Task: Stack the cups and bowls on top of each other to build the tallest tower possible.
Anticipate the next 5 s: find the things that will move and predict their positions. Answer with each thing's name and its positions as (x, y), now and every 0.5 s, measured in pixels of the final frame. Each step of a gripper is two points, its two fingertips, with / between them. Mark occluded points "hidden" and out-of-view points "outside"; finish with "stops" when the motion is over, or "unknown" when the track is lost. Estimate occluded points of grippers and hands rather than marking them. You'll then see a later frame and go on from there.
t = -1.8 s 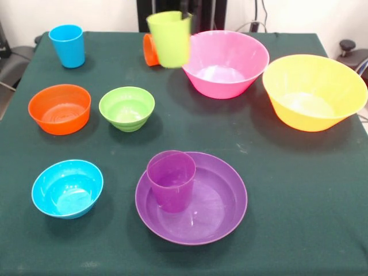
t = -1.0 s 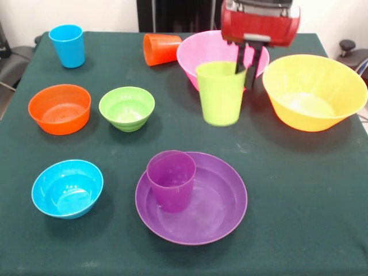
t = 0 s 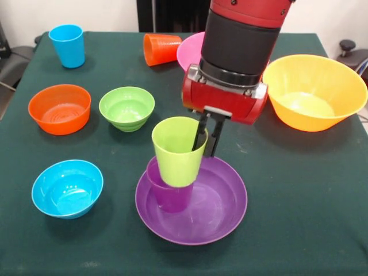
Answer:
light green cup: (179, 151) (176, 160) (179, 159) (183, 154) (185, 145) (196, 150) (209, 160) (220, 171) (215, 182) (209, 195) (207, 201)
translucent purple cup: (171, 181) (179, 179) (178, 179) stops
red robot gripper: (194, 153)/(208, 157) (190, 164)/(204, 168) (194, 163)/(208, 168) (197, 159)/(211, 164) (199, 151)/(214, 156) (210, 157)/(226, 162) (224, 167)/(240, 172) (235, 178)/(252, 183) (229, 190)/(245, 195) (222, 203)/(237, 207) (219, 209)/(234, 213)

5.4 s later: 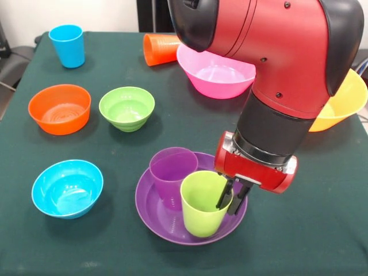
red robot gripper: (217, 210)/(232, 214) (216, 211)/(231, 215) (216, 212)/(231, 217) (216, 212)/(231, 217) (215, 212)/(230, 217) (214, 212)/(229, 217) (213, 212)/(227, 216) (214, 212)/(229, 216) (213, 211)/(230, 217) (210, 208)/(238, 219) (205, 206)/(243, 221)

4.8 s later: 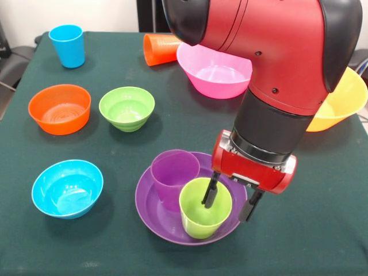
red robot gripper: (206, 206)/(243, 221) (204, 206)/(242, 221) (211, 204)/(251, 219) (216, 189)/(261, 206) (219, 185)/(265, 202) (218, 190)/(263, 207) (215, 202)/(258, 218) (213, 212)/(255, 227) (217, 218)/(244, 227) (223, 221)/(234, 225) (223, 219)/(235, 223)

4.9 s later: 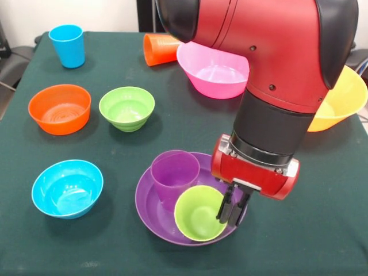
light green cup: (201, 213) (220, 215) (248, 205) (277, 205) (302, 196) (304, 186) (281, 181) (271, 183) (271, 184) (285, 183) (282, 178)
red robot gripper: (221, 222)/(232, 225) (232, 207)/(244, 211) (264, 193)/(279, 197) (295, 191)/(310, 195) (322, 183)/(336, 189) (320, 174)/(333, 178) (296, 170)/(307, 175) (285, 171)/(296, 176) (287, 175)/(298, 181) (308, 185)/(319, 190) (307, 191)/(317, 196)

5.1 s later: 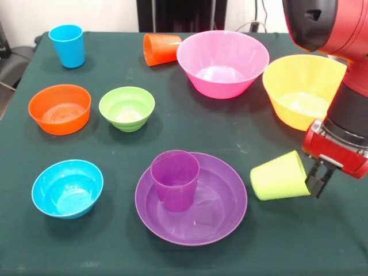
light green cup: (281, 177) (279, 175) (275, 175) (274, 175) (270, 177) (270, 181) (270, 184) stops
red robot gripper: (306, 193)/(315, 197) (301, 193)/(311, 198) (290, 184)/(320, 204) (288, 182)/(319, 203) (289, 179)/(320, 200) (291, 168)/(326, 187) (295, 159)/(332, 178) (295, 152)/(333, 171) (264, 127)/(300, 148) (202, 103)/(233, 124) (158, 95)/(186, 115)

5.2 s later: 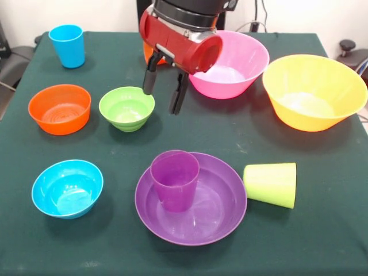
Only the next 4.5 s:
red robot gripper: (147, 94)/(174, 114) (146, 109)/(174, 127) (145, 122)/(174, 138) (140, 125)/(169, 140) (139, 122)/(166, 137) (143, 115)/(170, 129) (144, 111)/(172, 124) (127, 111)/(155, 124) (119, 114)/(145, 127) (123, 122)/(149, 135)

